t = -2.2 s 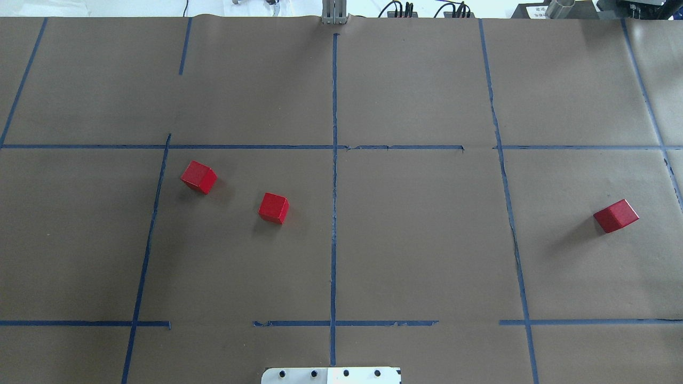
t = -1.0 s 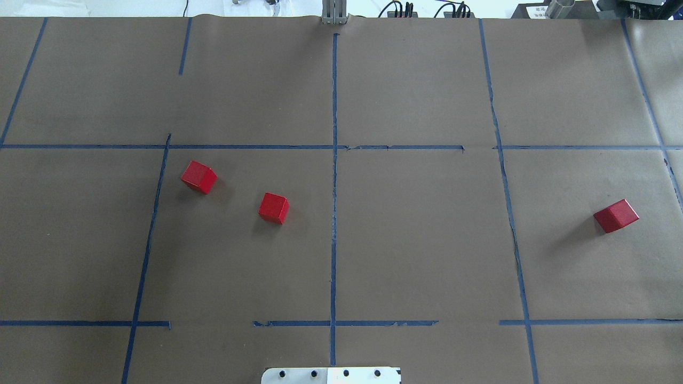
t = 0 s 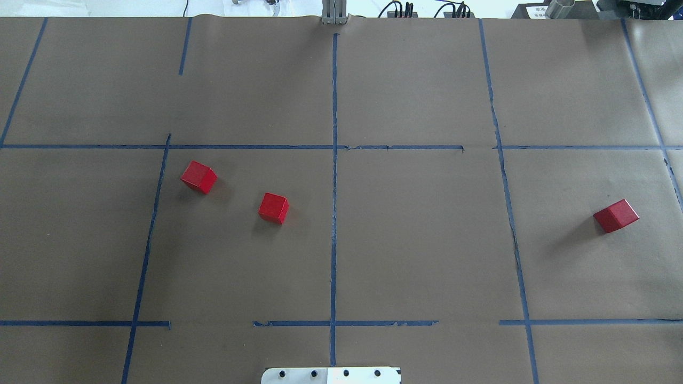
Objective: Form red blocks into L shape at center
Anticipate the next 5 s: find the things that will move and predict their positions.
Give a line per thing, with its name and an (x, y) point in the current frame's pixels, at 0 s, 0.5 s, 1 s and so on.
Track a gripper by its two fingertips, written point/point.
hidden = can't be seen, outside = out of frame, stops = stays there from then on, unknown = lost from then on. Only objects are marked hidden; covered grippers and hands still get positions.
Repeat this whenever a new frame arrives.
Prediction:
red block: (616, 217) (616, 217) (616, 217) (616, 217) (616, 217) (610, 215) (570, 214) (478, 224) (398, 233) (362, 237) (343, 239)
robot's right gripper: outside (642, 211)/(676, 197) (621, 219)/(653, 203) (612, 218)/(643, 203) (604, 225)/(634, 210) (601, 224)/(622, 213) (562, 218)/(581, 211) (457, 224)/(479, 222) (380, 235)/(405, 235) (337, 238)/(362, 239) (327, 239)/(351, 240)

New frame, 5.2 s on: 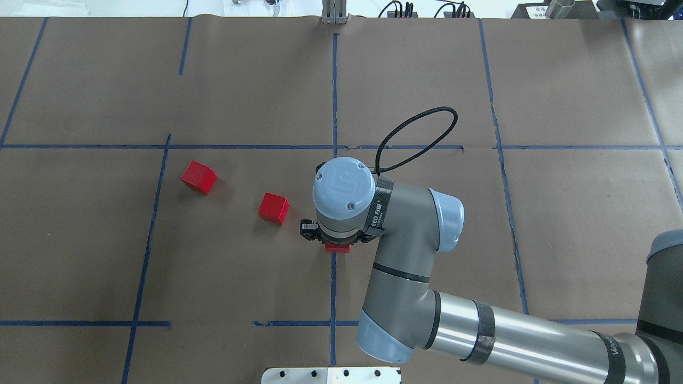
red block: (337, 239) (337, 245) (336, 251) stops
robot's left gripper: outside outside outside outside outside outside outside outside (6, 164)/(37, 181) (166, 184)/(195, 203) (212, 197)/(246, 215)
robot's right gripper: (326, 239)/(350, 240) (325, 247)/(349, 248) (325, 251)/(349, 251) (324, 254)/(348, 254) (324, 256)/(348, 256) (318, 256)/(353, 256) (316, 248)/(359, 248) (353, 224)/(398, 227) (399, 211)/(443, 212) (413, 211)/(457, 212) (416, 211)/(460, 212)

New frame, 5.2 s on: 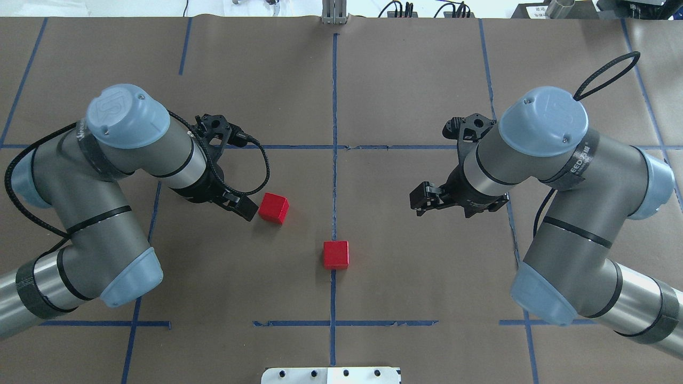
red block: (274, 208) (274, 208) (274, 208) (274, 208) (274, 208) (274, 208) (279, 200) (297, 193) (318, 207) (325, 216) (332, 225)
robot's left gripper: (216, 200)/(251, 217) (224, 198)/(260, 213) (237, 195)/(275, 207) (252, 197)/(290, 207) (259, 204)/(296, 213) (261, 209)/(293, 217) (268, 202)/(290, 207) (285, 190)/(308, 193) (313, 214)/(336, 214) (320, 228)/(344, 228) (323, 234)/(347, 234)
robot's right gripper: (419, 211)/(463, 213) (431, 204)/(475, 207) (454, 197)/(498, 199) stops

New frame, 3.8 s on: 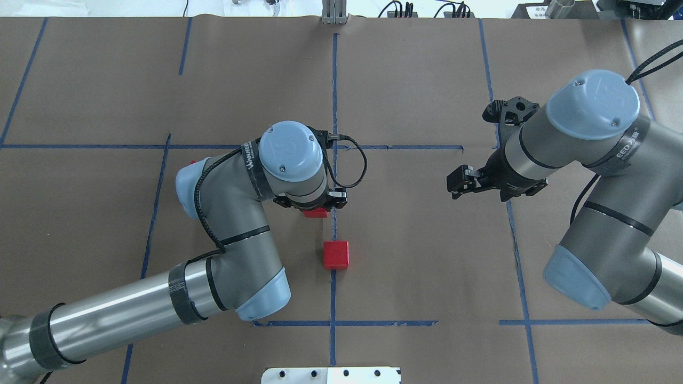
red block: (316, 204) (323, 213) (330, 222) (334, 231) stops
robot's left gripper: (305, 207)/(328, 207) (319, 224)/(342, 224) (323, 232)/(346, 233) (324, 238)/(347, 238) (324, 240)/(348, 241) (325, 241)/(349, 242) (324, 242)/(348, 243) (321, 240)/(354, 242) (308, 207)/(343, 207) (252, 168)/(284, 174) (217, 154)/(247, 163)

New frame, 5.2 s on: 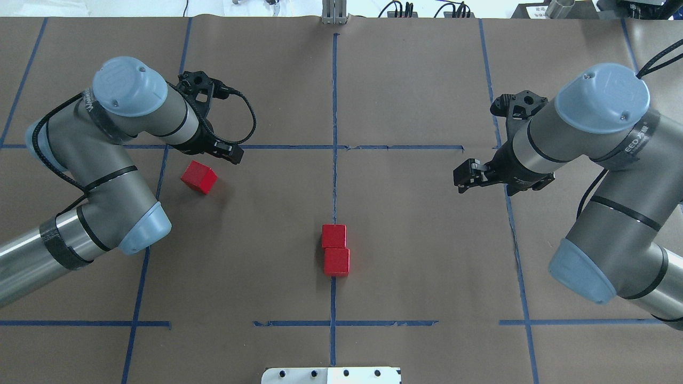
red block: (198, 177) (198, 177) (198, 177) (199, 177) (200, 178) (201, 178) (207, 177) (221, 175) (250, 184) (276, 208) (285, 223)
robot's left gripper: (208, 152)/(238, 161) (201, 153)/(231, 164) (197, 156)/(227, 166) (182, 160)/(215, 171) (181, 165)/(214, 176) (187, 168)/(219, 178) (200, 170)/(220, 175) (212, 171)/(235, 167) (242, 190)/(262, 174) (272, 221)/(282, 199) (276, 239)/(281, 215)

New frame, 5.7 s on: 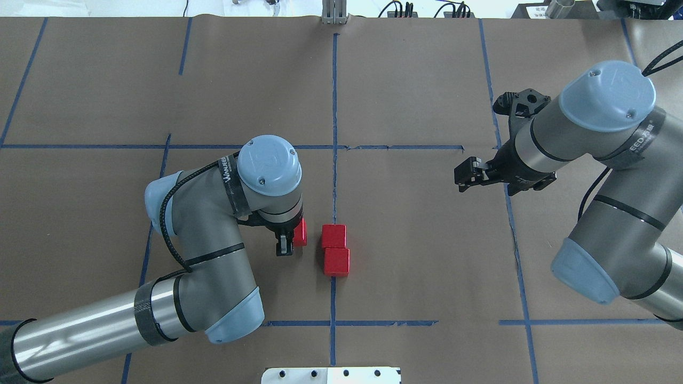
red block: (293, 231) (299, 234) (304, 237) (307, 237) stops
robot's left gripper: (288, 245)/(288, 222) (295, 247)/(293, 224) (301, 250)/(298, 227) (304, 250)/(302, 227) (306, 251)/(304, 228) (306, 251)/(305, 228) (310, 250)/(308, 227) (310, 253)/(308, 224) (310, 257)/(308, 218) (308, 256)/(314, 214) (273, 243)/(292, 201)
robot's right gripper: (462, 188)/(506, 191) (462, 188)/(506, 191) (462, 188)/(506, 191) (462, 188)/(506, 191) (462, 188)/(506, 191) (462, 188)/(506, 191) (462, 188)/(506, 191) (462, 188)/(507, 191) (462, 188)/(507, 191) (467, 185)/(511, 189) (501, 168)/(546, 175)

